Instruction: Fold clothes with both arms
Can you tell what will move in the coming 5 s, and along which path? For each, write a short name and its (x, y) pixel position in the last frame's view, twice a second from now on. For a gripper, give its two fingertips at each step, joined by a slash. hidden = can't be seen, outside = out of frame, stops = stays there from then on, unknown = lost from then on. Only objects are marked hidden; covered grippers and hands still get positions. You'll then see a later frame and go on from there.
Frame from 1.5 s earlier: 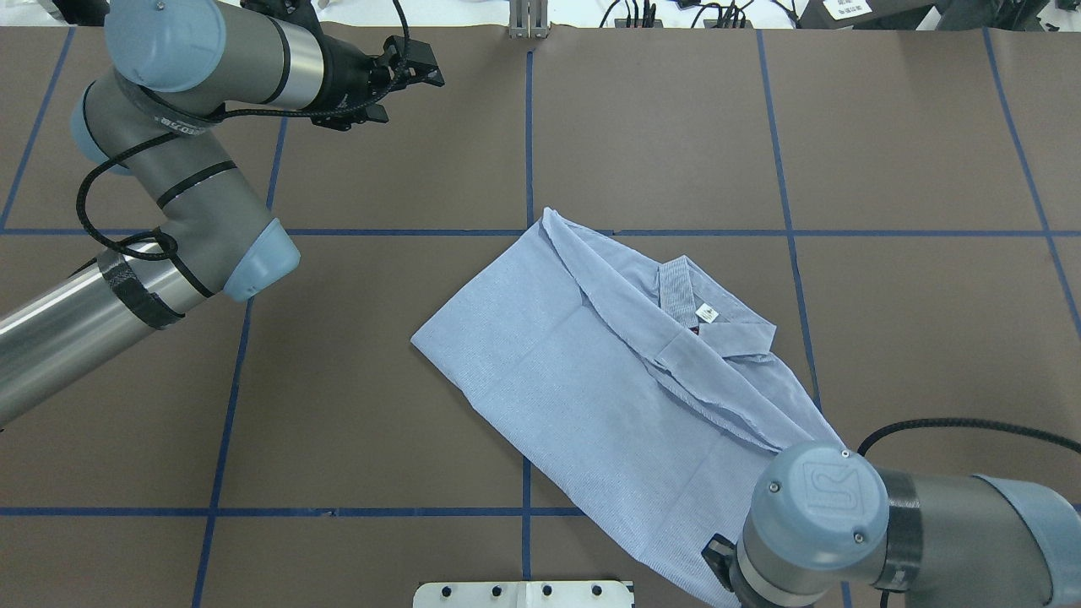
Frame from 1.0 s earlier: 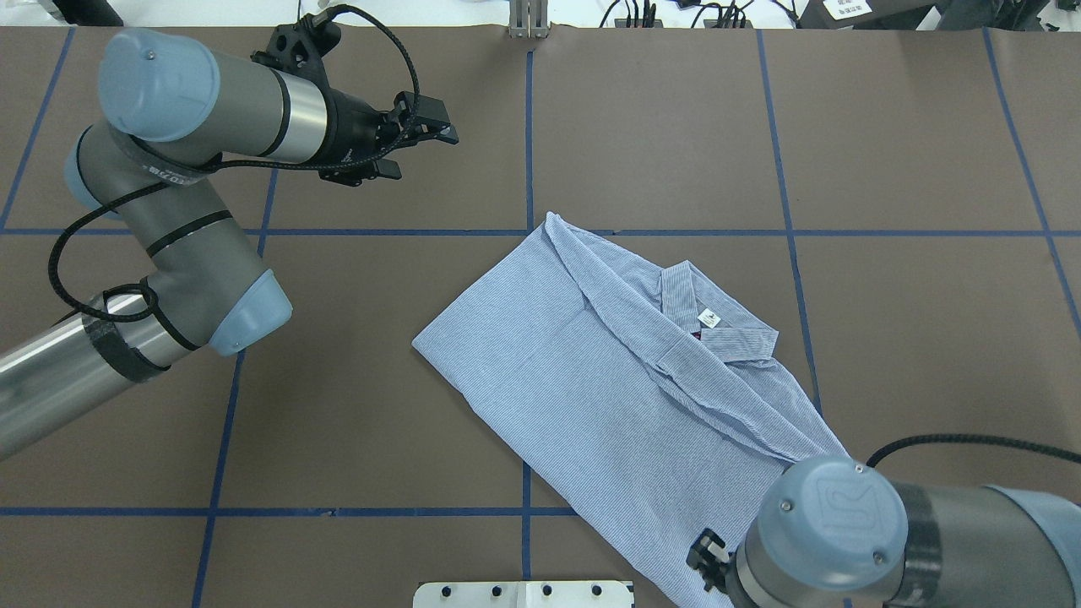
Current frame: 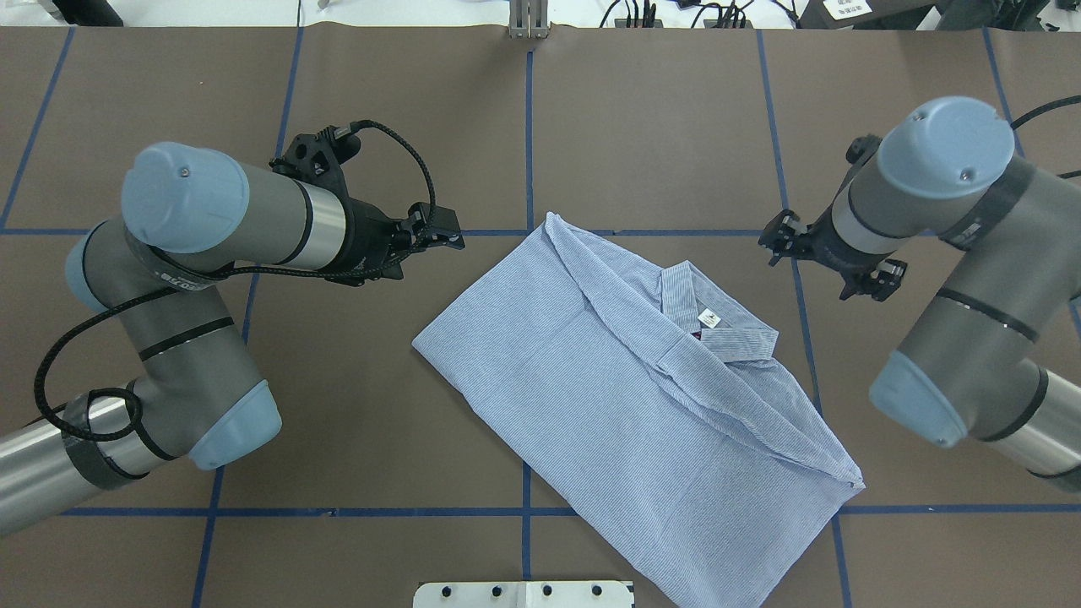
robot's left gripper: (402, 268)/(458, 241) (397, 300)/(453, 270) (366, 320)/(422, 293) (373, 346)/(428, 324) (402, 350)/(449, 332) (411, 352)/(451, 337) (431, 347)/(432, 346) (421, 321)/(421, 320) (423, 349)/(450, 333) (439, 391)/(471, 368) (454, 402)/(477, 384)
robot's right gripper: (774, 263)/(839, 294) (810, 194)/(873, 223) (837, 178)/(903, 202) (848, 177)/(916, 195) (855, 172)/(923, 189) (863, 167)/(931, 184) (869, 164)/(938, 181) (872, 160)/(941, 178) stops

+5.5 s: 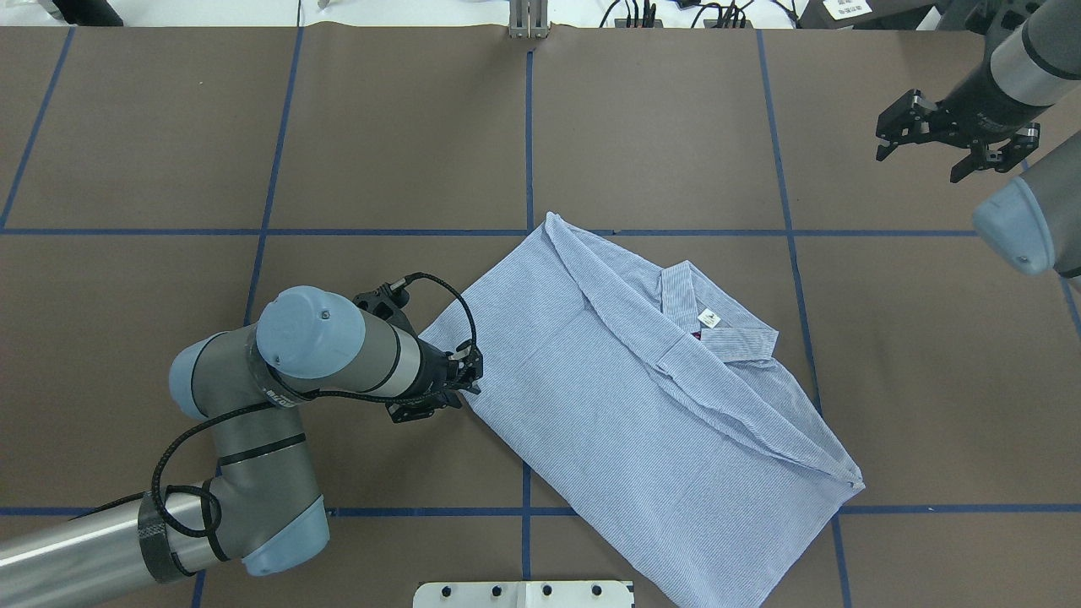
light blue striped shirt: (638, 405) (639, 405) (637, 400) (596, 373) (550, 310) (530, 284) stops
robot's left gripper: (459, 399)/(476, 387) (465, 393)/(478, 383) (468, 373)/(469, 373) (446, 282)/(446, 282) (447, 163)/(447, 162) (417, 115)/(438, 107) (342, 153)/(397, 133) (264, 187)/(319, 177) (224, 208)/(279, 206) (203, 229)/(258, 228) (203, 231)/(257, 230)
robot's right gripper: (880, 157)/(948, 176) (886, 159)/(955, 178) (891, 160)/(960, 180) (891, 160)/(960, 179) (886, 155)/(955, 174) (836, 172)/(904, 191) (706, 226)/(773, 243) (608, 282)/(675, 291) (551, 329)/(617, 331) (545, 384)/(608, 371) (560, 403)/(620, 382)

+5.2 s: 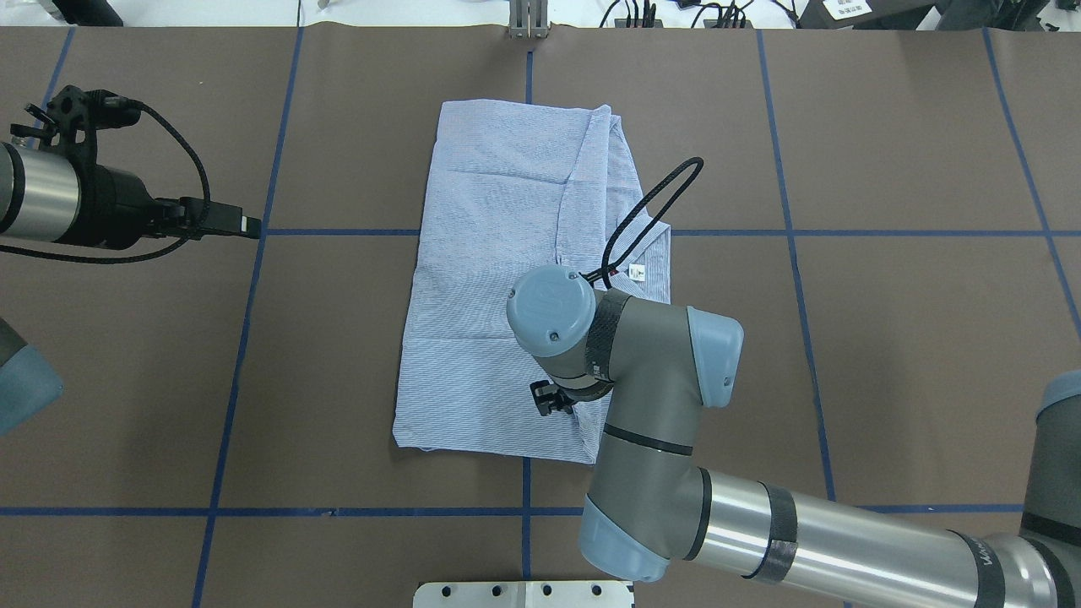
robot's right gripper: (571, 407)/(630, 383) (636, 405)/(695, 376) (679, 410)/(741, 380) (649, 367)/(711, 340) (593, 336)/(651, 312) (579, 314)/(637, 291) (563, 306)/(621, 284) (586, 321)/(641, 298) (655, 315)/(713, 287) (700, 321)/(761, 293) (664, 312)/(732, 310)

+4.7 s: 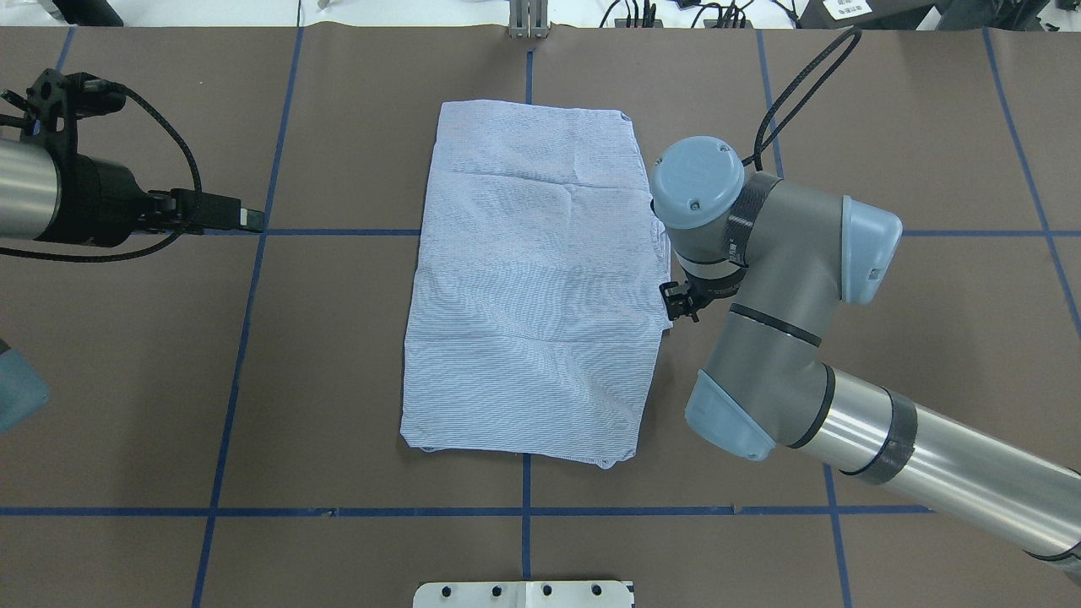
robot's right gripper: (695, 316)/(759, 292) (634, 322)/(700, 338) (595, 362)/(640, 412) (594, 376)/(618, 437) (611, 381)/(629, 444) (607, 405)/(626, 468) (605, 409)/(624, 470) (604, 407)/(623, 464) (605, 411)/(623, 464) (608, 428)/(617, 452) (609, 436)/(610, 438)

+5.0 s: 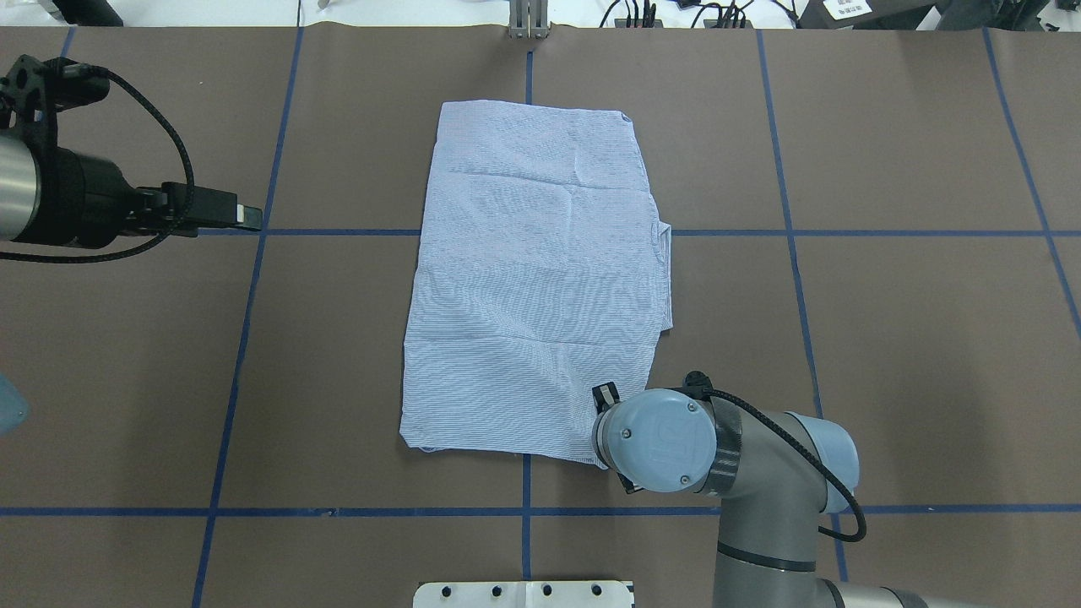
light blue striped shirt: (535, 284) (535, 284) (535, 284) (535, 284) (535, 284) (537, 282) (538, 281) (537, 255) (537, 233) (536, 213) (535, 207)
robot's left gripper: (201, 225)/(259, 220) (276, 274)/(333, 247) (365, 397)/(417, 359) (393, 420)/(442, 385) (405, 431)/(445, 404) (432, 433)/(438, 429) (446, 423)/(447, 422) (441, 296)/(442, 295) (441, 210)/(442, 209) (451, 151)/(452, 150) (444, 137)/(445, 135)
robot's right gripper: (610, 437)/(610, 438) (612, 433)/(612, 434) (621, 434)/(621, 435) (619, 435)/(619, 436) (617, 433)/(618, 435) (617, 431)/(617, 433) (632, 414)/(632, 415) (637, 318)/(637, 319) (615, 217)/(615, 218) (609, 155)/(609, 156) (610, 143)/(611, 145)

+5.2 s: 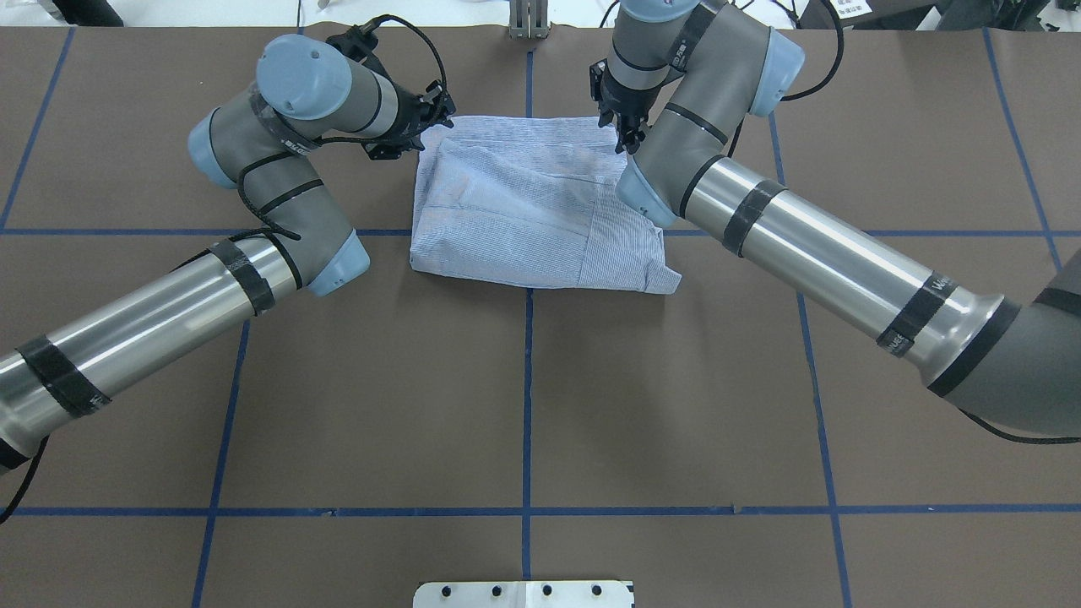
robot's left gripper: (426, 141)/(445, 126) (414, 147)/(460, 112) (461, 171)/(478, 157) (446, 219)/(446, 219) (438, 263)/(438, 263) (431, 274)/(431, 273) (372, 224)/(373, 224) (228, 195)/(229, 195) (69, 173)/(77, 176) outside outside
robot's right gripper: (605, 129)/(619, 150) (607, 88)/(639, 133) (655, 97)/(692, 140) (694, 91)/(734, 132) (707, 83)/(748, 124) (711, 82)/(751, 124) (781, 91)/(828, 131) (921, 136)/(980, 165) (1064, 196)/outside outside outside

